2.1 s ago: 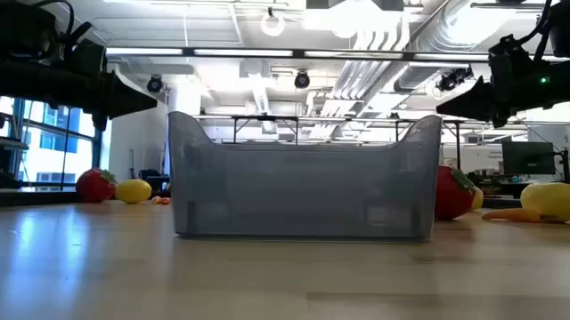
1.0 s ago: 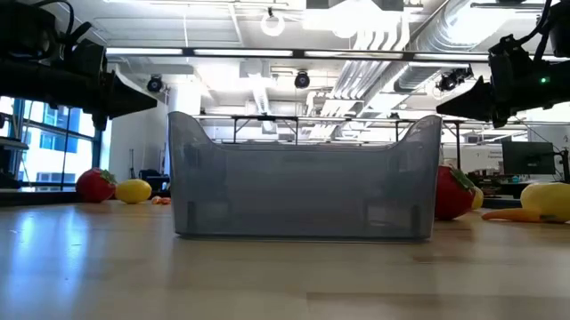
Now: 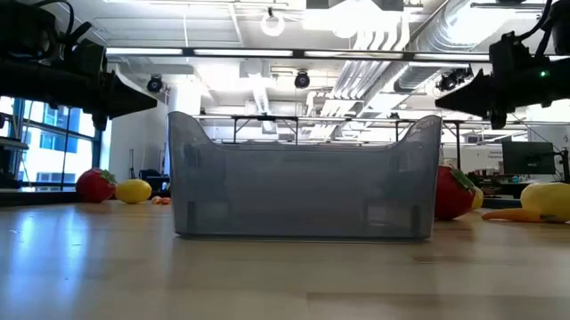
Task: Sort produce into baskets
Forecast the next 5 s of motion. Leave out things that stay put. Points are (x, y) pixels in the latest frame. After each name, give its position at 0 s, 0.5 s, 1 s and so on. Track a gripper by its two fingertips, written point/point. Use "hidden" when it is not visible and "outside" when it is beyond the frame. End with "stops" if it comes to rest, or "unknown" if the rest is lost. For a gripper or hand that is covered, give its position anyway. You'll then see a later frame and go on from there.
robot's right gripper: (435, 102)/(435, 102) (431, 83)/(432, 87) (406, 119)/(427, 127) (408, 150)/(430, 149) (416, 175)/(434, 171) (417, 181)/(436, 177) (426, 190)/(449, 186) (428, 194)/(447, 190) (422, 188)/(437, 187) (380, 150)/(396, 152) (308, 99)/(325, 108)

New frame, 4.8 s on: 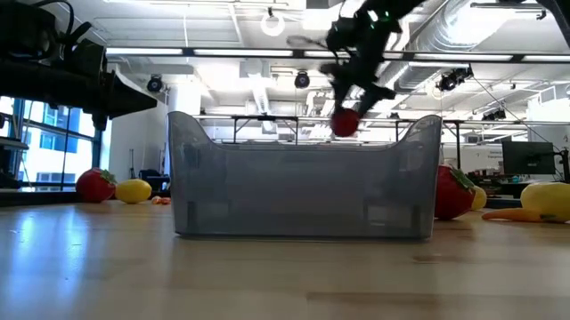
red toy strawberry: (345, 123) (322, 139) (307, 150) (304, 150) hidden hidden hidden hidden hidden hidden hidden
robot's right gripper: (332, 113)/(349, 120) (298, 121)/(317, 129) (302, 150)/(320, 152) (296, 145)/(315, 143) (293, 160)/(313, 160) (306, 172)/(326, 171) (313, 179)/(334, 178) (309, 180)/(338, 178) (309, 143)/(335, 145) (322, 77)/(335, 87) (392, 55)/(397, 60)

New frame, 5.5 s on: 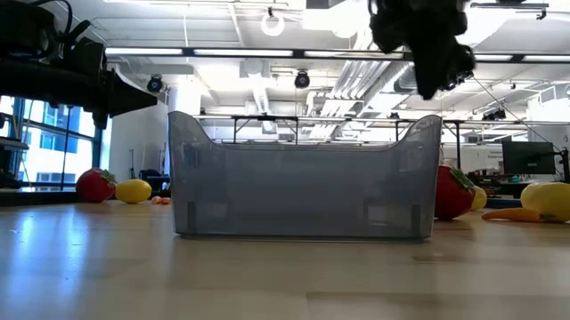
red toy strawberry: (449, 193) (449, 193) (451, 193) (454, 193) (457, 193) (412, 165) (337, 119) (319, 146) hidden hidden hidden
robot's left gripper: (157, 102)/(157, 102) (157, 105)/(157, 105) (157, 108)/(157, 108) (158, 116)/(158, 116) (158, 121)/(158, 121) (158, 121)/(158, 121) (158, 121)/(158, 121) (158, 124)/(158, 124) (158, 133)/(158, 133) stops
robot's right gripper: (428, 99)/(432, 103) (456, 114)/(452, 127) (451, 127)/(427, 138) (454, 167)/(422, 177) (469, 185)/(433, 197) (465, 169)/(444, 180) (331, 108)/(333, 115) (317, 148)/(322, 148) (321, 167)/(324, 165) (320, 169)/(326, 166) (325, 164)/(328, 163)

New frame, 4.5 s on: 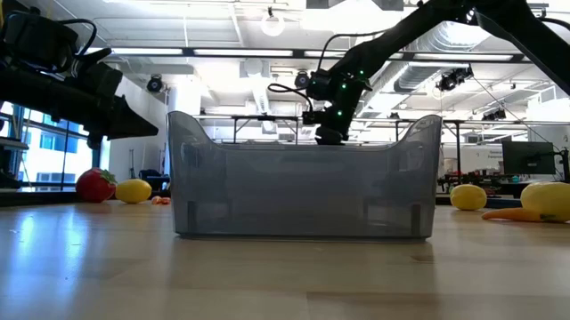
robot's left gripper: (158, 133)/(158, 133) (158, 133)/(158, 133) (162, 119)/(162, 119) (172, 107)/(172, 107) (182, 105)/(182, 105) (142, 115)/(143, 114) (104, 127)/(104, 127) (103, 142)/(104, 146) (100, 154)/(104, 157) (98, 167)/(102, 170) (101, 169)/(104, 172)
robot's right gripper: (320, 169)/(326, 166) (325, 164)/(328, 163) (299, 132)/(299, 132) (264, 121)/(264, 121) (290, 99)/(290, 99) (325, 74)/(325, 74) (328, 81)/(328, 81) stops

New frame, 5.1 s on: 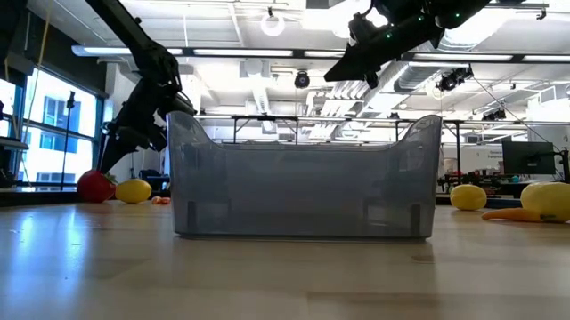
red toy strawberry: (96, 186) (95, 186) (96, 186) (98, 186) (100, 186) (100, 186) (100, 186) (100, 186) (100, 186) (113, 176) (143, 156)
robot's left gripper: (101, 169)/(103, 172) (100, 169)/(101, 170) (98, 167)/(98, 167) (108, 150)/(108, 150) (115, 153)/(120, 155) (109, 161)/(111, 169) (109, 162)/(110, 169) (109, 168)/(110, 174) (106, 171)/(106, 175) (106, 174)/(106, 174) (116, 164)/(116, 164)

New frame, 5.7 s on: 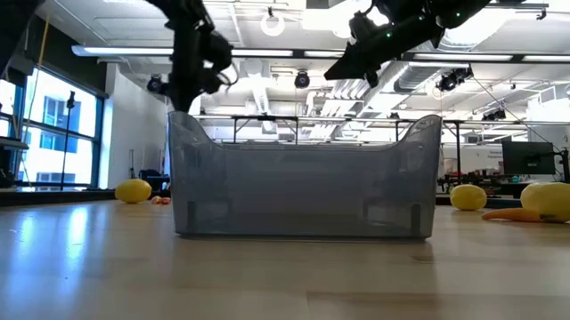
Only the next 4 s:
red toy strawberry: (183, 130) (243, 132) hidden hidden hidden hidden hidden hidden hidden
robot's left gripper: (186, 121)/(186, 121) (244, 121)/(244, 121) (269, 145)/(269, 145) (275, 165)/(275, 165) (273, 166)/(275, 165) (268, 157)/(275, 156) (290, 122)/(290, 122) (315, 122)/(315, 122) (317, 120)/(317, 120)

